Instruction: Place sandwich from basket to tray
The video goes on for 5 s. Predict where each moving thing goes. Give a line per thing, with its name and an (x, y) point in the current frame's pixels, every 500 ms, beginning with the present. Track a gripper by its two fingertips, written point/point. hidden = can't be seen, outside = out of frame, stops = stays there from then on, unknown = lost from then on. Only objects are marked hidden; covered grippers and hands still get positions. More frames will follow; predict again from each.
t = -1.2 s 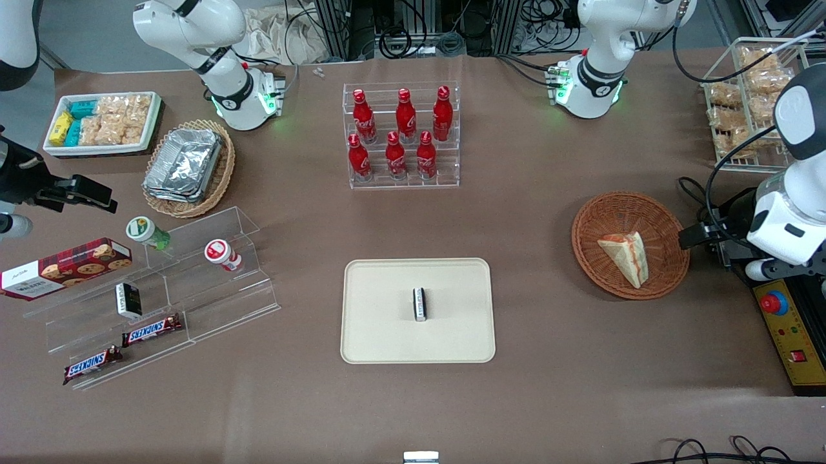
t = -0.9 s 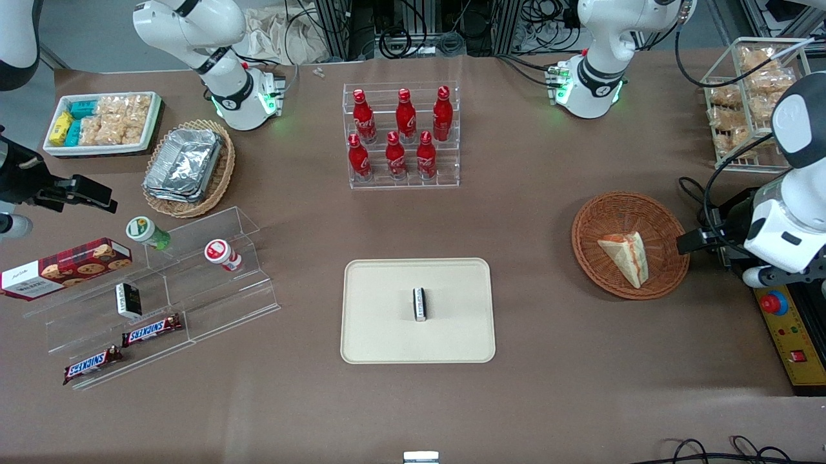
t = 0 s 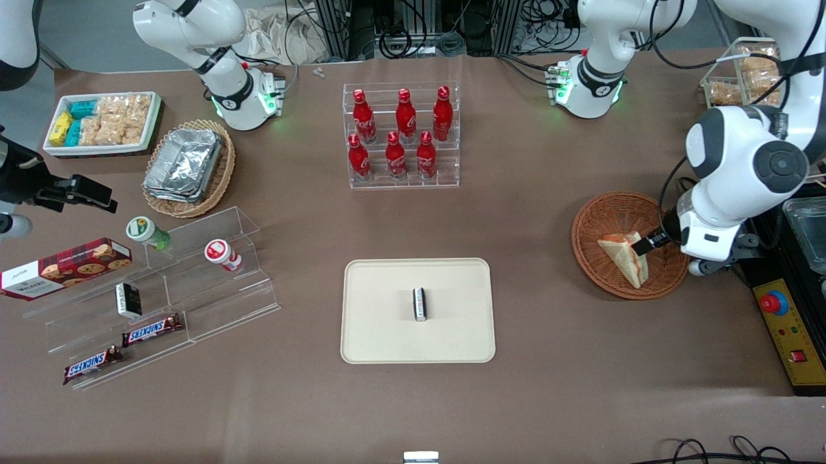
triangular sandwich: (627, 256) (627, 256) (627, 256) (627, 256) (627, 256) (597, 264) (551, 274) (505, 285) (479, 303) (475, 311) (475, 311)
gripper: (639, 252)/(671, 232) (630, 252)/(658, 232) (626, 256)/(651, 234) (621, 256)/(645, 234) (621, 252)/(633, 241) (627, 247)/(632, 243) (621, 235)/(629, 233) (511, 265)/(519, 265) (478, 289)/(486, 288) (472, 299)/(481, 298) (462, 302)/(494, 299)

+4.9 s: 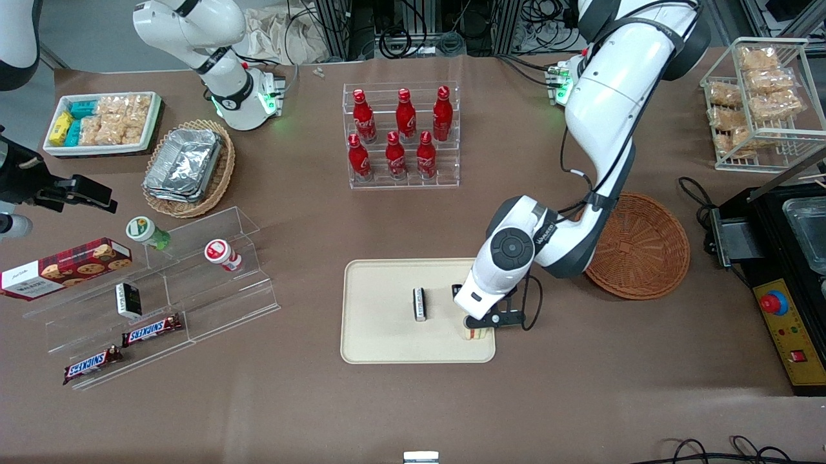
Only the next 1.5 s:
gripper: (464, 301)/(491, 298) (470, 305)/(508, 300) (532, 278)/(572, 267) (609, 245)/(650, 237)

